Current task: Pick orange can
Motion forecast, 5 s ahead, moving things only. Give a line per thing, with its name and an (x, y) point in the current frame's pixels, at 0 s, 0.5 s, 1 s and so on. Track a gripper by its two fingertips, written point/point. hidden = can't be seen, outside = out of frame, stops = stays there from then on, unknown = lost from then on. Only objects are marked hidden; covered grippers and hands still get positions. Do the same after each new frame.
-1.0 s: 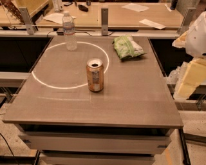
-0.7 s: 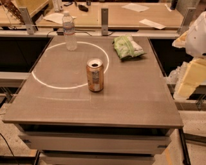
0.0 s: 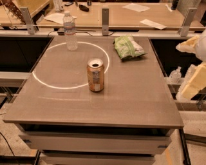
robot gripper: (177, 47)/(179, 98) (174, 52)/(178, 100) (159, 53)/(168, 101) (147, 55)/(157, 102) (144, 59)/(149, 105) (130, 65)/(131, 106) (120, 64)/(121, 103) (112, 64)/(112, 99) (105, 64)/(105, 96) (100, 62)/(99, 93) (95, 61)/(94, 91)

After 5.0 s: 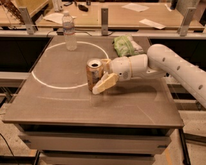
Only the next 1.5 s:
orange can: (95, 75) (97, 71) (100, 67) (101, 65)
robot gripper: (95, 61)/(94, 91) (93, 61)/(92, 85) (90, 61)/(91, 79) (89, 61)/(90, 75)

